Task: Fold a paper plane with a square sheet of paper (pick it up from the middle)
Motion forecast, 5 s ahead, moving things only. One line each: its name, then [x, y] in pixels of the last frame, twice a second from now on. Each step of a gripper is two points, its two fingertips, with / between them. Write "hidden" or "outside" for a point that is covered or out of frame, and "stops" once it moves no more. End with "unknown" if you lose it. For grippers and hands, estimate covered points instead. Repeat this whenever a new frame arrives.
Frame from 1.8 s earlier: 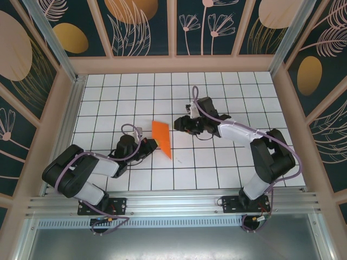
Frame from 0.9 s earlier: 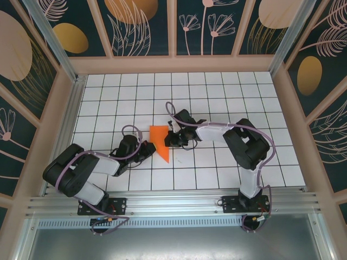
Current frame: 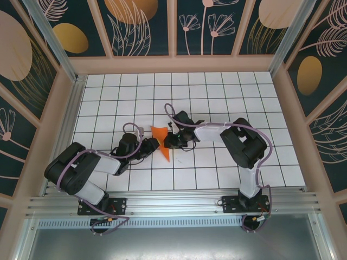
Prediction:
robot's left gripper: [158, 144]/[160, 142] [159, 143]/[160, 142] [157, 144]/[158, 143] [157, 142]/[157, 142] [157, 142]/[157, 141] [159, 140]/[162, 138] [159, 137]/[160, 137] [158, 134]/[158, 133] [158, 135]/[158, 134] [157, 136]/[161, 136] [160, 136]/[163, 135]
robot's right gripper: [165, 146]/[168, 147] [165, 147]/[168, 146] [165, 146]/[168, 146] [163, 145]/[165, 145] [165, 154]/[166, 154] [165, 154]/[166, 154] [164, 152]/[166, 152] [169, 137]/[170, 137] [167, 143]/[167, 143] stops

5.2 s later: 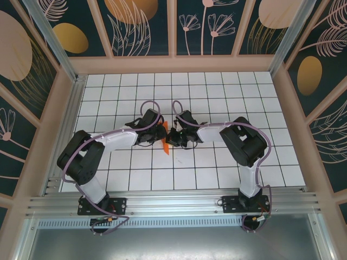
orange folded paper: [164, 135] [164, 135] [164, 135] [166, 133] [166, 133] [168, 131] [170, 129] [172, 127] [171, 130] stops
robot's right gripper: [166, 142]/[167, 143] [166, 143]/[167, 143] [166, 142]/[167, 143] [163, 142]/[167, 143] [163, 143]/[167, 143] [163, 142]/[167, 143] [165, 142]/[168, 142] [169, 134]/[172, 135] [174, 129]/[176, 130] [172, 135]/[174, 135] [172, 137]/[174, 137]

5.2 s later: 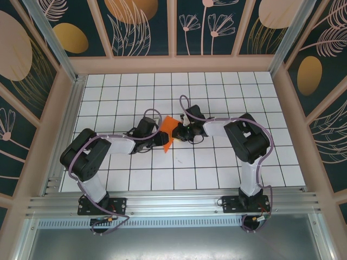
robot's left gripper: [164, 138]/[168, 138] [165, 140]/[168, 140] [165, 143]/[167, 142] [165, 143]/[165, 143] [164, 143]/[164, 143] [162, 142]/[162, 142] [162, 142]/[162, 142] [162, 142]/[162, 142] [157, 140]/[167, 144] [162, 147]/[168, 146] [169, 149]/[170, 149]
robot's right gripper: [172, 137]/[174, 138] [172, 137]/[173, 138] [172, 137]/[173, 138] [172, 136]/[174, 137] [171, 124]/[176, 129] [166, 121]/[173, 128] [163, 126]/[168, 130] [166, 125]/[168, 125] [168, 129]/[169, 129] stops

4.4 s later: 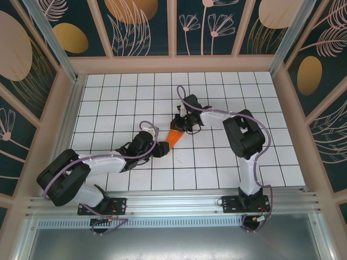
orange folded paper: [176, 133] [175, 133] [175, 133] [176, 133] [176, 133] [176, 134] [177, 134] [177, 134] [178, 133] [181, 132] [183, 131]
robot's left gripper: [160, 145]/[168, 146] [168, 149]/[170, 148] [167, 151]/[168, 151] [166, 151]/[167, 151] [166, 151]/[167, 151] [165, 151]/[168, 150] [165, 147]/[170, 147] [168, 150]/[169, 149] [167, 149]/[167, 149] [168, 147]/[168, 147] [167, 145]/[168, 146]
robot's right gripper: [171, 128]/[172, 129] [171, 127]/[171, 127] [171, 127]/[171, 127] [172, 128]/[173, 128] [174, 130]/[175, 131] [175, 132]/[176, 132] [174, 130]/[175, 130] [175, 129]/[176, 129] [176, 129]/[177, 129] [175, 129]/[178, 130] [173, 129]/[181, 134]

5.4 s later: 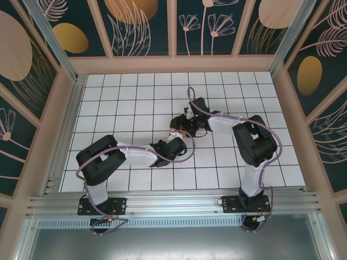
orange folded paper: [184, 131] [184, 131] [184, 131] [184, 131] [183, 131] [181, 131] [177, 133] stops
robot's left gripper: [167, 145]/[168, 145] [167, 145]/[167, 145] [167, 145]/[167, 145] [167, 145]/[167, 145] [163, 145]/[172, 150] [162, 141]/[170, 142] [171, 143]/[174, 142] [173, 146]/[175, 145] [173, 146]/[175, 146] [173, 145]/[176, 144] [172, 144]/[175, 143]
robot's right gripper: [170, 128]/[178, 133] [171, 132]/[175, 134] [174, 133]/[175, 134] [177, 134]/[179, 135] [178, 134]/[179, 134] [179, 133]/[180, 133] [175, 136]/[176, 136] [174, 138]/[175, 138] stops

